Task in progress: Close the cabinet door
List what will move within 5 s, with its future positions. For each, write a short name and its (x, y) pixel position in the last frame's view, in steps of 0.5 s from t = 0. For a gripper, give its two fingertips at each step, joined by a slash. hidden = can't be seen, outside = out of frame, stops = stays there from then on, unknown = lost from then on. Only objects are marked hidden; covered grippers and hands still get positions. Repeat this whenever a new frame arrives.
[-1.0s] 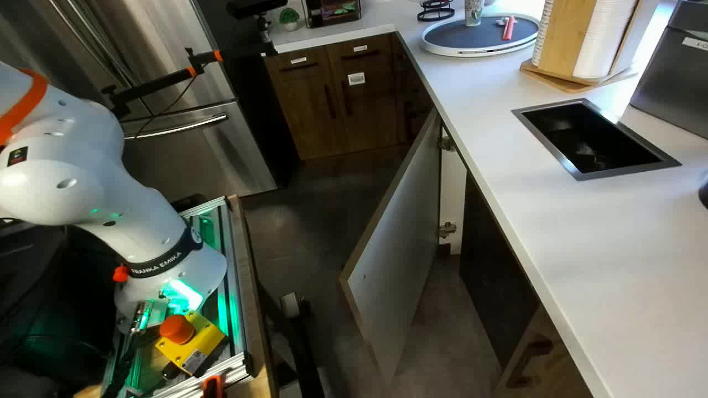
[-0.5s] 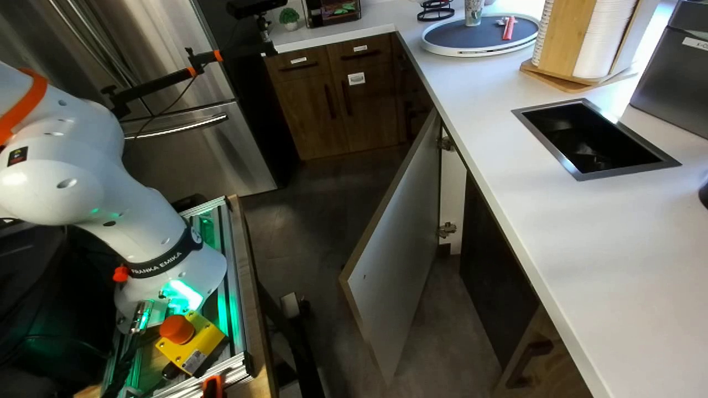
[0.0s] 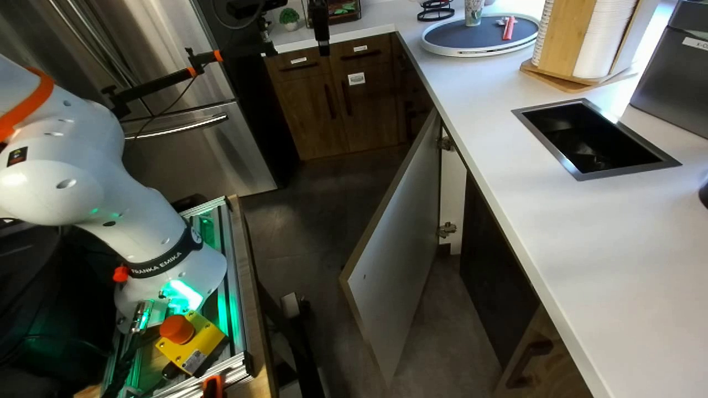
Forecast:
wooden cabinet door: (396, 247) (396, 247) (396, 247) (396, 247) (396, 247) (396, 247) (412, 251) (445, 254) (477, 243) stops
gripper: (327, 56)/(325, 35) (342, 112)/(343, 94) (354, 145)/(356, 140) (367, 177)/(367, 177) (376, 188)/(376, 188) (384, 197)/(385, 197) (401, 203)/(401, 203) (431, 208)/(431, 207) (441, 216)/(441, 216) (385, 215)/(385, 209) (351, 232)/(349, 214)

